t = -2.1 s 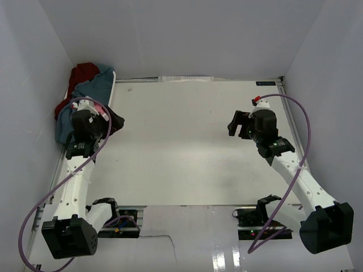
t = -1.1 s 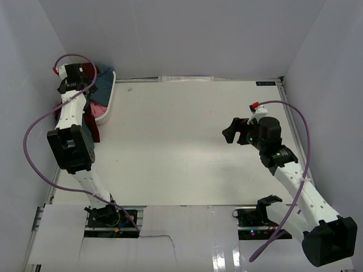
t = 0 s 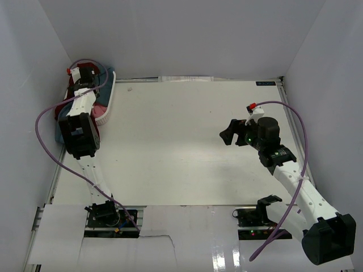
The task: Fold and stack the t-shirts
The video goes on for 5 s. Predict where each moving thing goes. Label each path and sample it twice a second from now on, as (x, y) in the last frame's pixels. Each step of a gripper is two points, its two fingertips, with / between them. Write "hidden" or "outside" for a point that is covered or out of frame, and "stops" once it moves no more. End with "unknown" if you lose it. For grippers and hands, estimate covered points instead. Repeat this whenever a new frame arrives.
blue t-shirt: (85, 105) (85, 105) (86, 104) (87, 102) (115, 105) (157, 116) (189, 124) (191, 131) (189, 134) (187, 138) (186, 139)
robot's left gripper: (79, 104)/(90, 98) (73, 98)/(82, 93) (81, 100)/(81, 100) (88, 90)/(88, 90) (132, 58)/(132, 58) (165, 63)/(165, 63) (211, 78)/(211, 78) (161, 107)/(165, 105) (141, 128)/(159, 123) (147, 139)/(164, 138) (146, 135)/(164, 132)
robot's right gripper: (221, 133)/(236, 132) (220, 134)/(235, 132) (219, 135)/(234, 133) (218, 135)/(233, 133) (218, 136)/(232, 134) (221, 133)/(237, 132) (229, 128)/(246, 128) (228, 130)/(245, 131) (205, 135)/(221, 134) (195, 128)/(211, 126) (196, 129)/(210, 122)

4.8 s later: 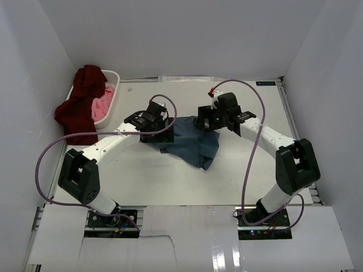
blue t-shirt: (186, 139) (186, 139) (186, 139) (186, 139) (186, 139) (186, 139) (186, 139) (187, 140) (184, 145) (180, 150) (180, 151)
robot's left gripper: (154, 141)/(172, 140) (142, 131)/(159, 127) (171, 135)/(187, 136) (181, 119)/(190, 130) (190, 130)/(194, 141) (194, 131)/(196, 141) (196, 141)/(196, 141) (188, 144)/(188, 144) (171, 174)/(171, 174) (163, 181)/(163, 181) (162, 184)/(162, 184)
robot's right gripper: (196, 127)/(211, 124) (192, 136)/(204, 129) (213, 123)/(230, 122) (222, 121)/(239, 124) (222, 123)/(239, 125) (224, 124)/(240, 127) (224, 124)/(241, 127) (209, 126)/(222, 126) (171, 114)/(179, 108) (161, 133)/(168, 127) (153, 137)/(158, 130)

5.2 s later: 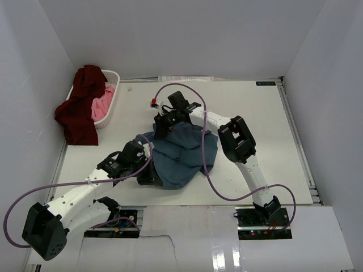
blue t-shirt: (180, 151) (180, 151) (180, 151) (180, 148) (184, 122) (186, 101) (178, 118) (175, 148) stops
robot's left gripper: (162, 184)/(162, 184) (162, 184)/(162, 184) (162, 185)/(162, 185) (162, 176)/(162, 176) (147, 116)/(147, 116) (132, 68)/(132, 68) (105, 66)/(105, 66) (138, 125)/(138, 125) (136, 122)/(136, 122) (137, 125)/(137, 125) (137, 125)/(137, 125)
robot's right gripper: (154, 137)/(157, 134) (152, 136)/(155, 131) (153, 135)/(153, 135) (159, 119)/(159, 119) (213, 65)/(213, 65) (234, 63)/(234, 63) (225, 79)/(225, 79) (179, 156)/(179, 156) (176, 155)/(185, 150) (201, 164)/(211, 158) (203, 166)/(210, 164)

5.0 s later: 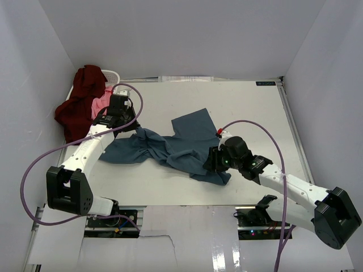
robot's left gripper: (137, 125)/(137, 125) (137, 125)/(137, 125) (138, 123)/(138, 123) (139, 124)/(139, 124) (139, 124)/(139, 124) (139, 124)/(139, 124) (139, 125)/(139, 125) (139, 125)/(139, 125) (138, 124)/(138, 124) (124, 103)/(124, 103) (124, 119)/(124, 119)
robot's right gripper: (203, 166)/(210, 164) (205, 171)/(215, 166) (204, 169)/(213, 158) (209, 178)/(215, 165) (206, 181)/(210, 169) (203, 179)/(206, 167) (203, 173)/(205, 167) (204, 171)/(204, 171) (200, 144)/(200, 144) (205, 112)/(205, 112) (199, 157)/(199, 157)

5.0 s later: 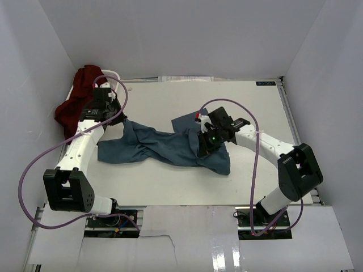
blue t-shirt: (172, 145) (172, 146) (172, 146) (172, 146) (172, 146) (172, 146) (172, 145) (172, 145) (172, 133) (173, 116) (176, 102)
robot's left gripper: (124, 118)/(124, 118) (126, 124)/(126, 124) (127, 124)/(127, 124) (127, 124)/(127, 124) (127, 124)/(127, 124) (127, 124)/(127, 124) (127, 124)/(127, 124) (127, 125)/(127, 125) (122, 105)/(122, 105) (110, 74)/(110, 74) (90, 66)/(90, 66)
robot's right gripper: (199, 156)/(199, 156) (193, 153)/(193, 153) (189, 155)/(194, 153) (189, 157)/(194, 154) (190, 162)/(194, 158) (192, 160)/(196, 156) (191, 159)/(193, 157) (191, 157)/(191, 157) (210, 93)/(210, 93) (212, 70)/(212, 70) (251, 70)/(251, 70)

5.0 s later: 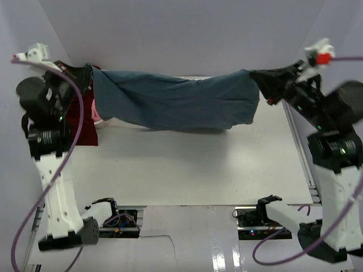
blue t-shirt: (176, 101) (188, 138) (183, 123) (198, 69) (180, 120) (186, 146) stops
robot's left gripper: (90, 66)/(90, 66) (80, 77)/(80, 77) (111, 76)/(111, 76) (112, 53)/(112, 53) (135, 147)/(135, 147) (138, 157)/(139, 155) (133, 155)/(146, 150) (128, 146)/(143, 142) (132, 152)/(145, 151) (132, 158)/(144, 158) (135, 161)/(144, 162)
robot's right gripper: (251, 70)/(251, 70) (296, 86)/(296, 86) (245, 50)/(245, 50) (259, 40)/(259, 40) (233, 140)/(233, 140) (236, 165)/(236, 165) (236, 168)/(236, 168) (236, 170)/(236, 170) (235, 166)/(235, 166) stops

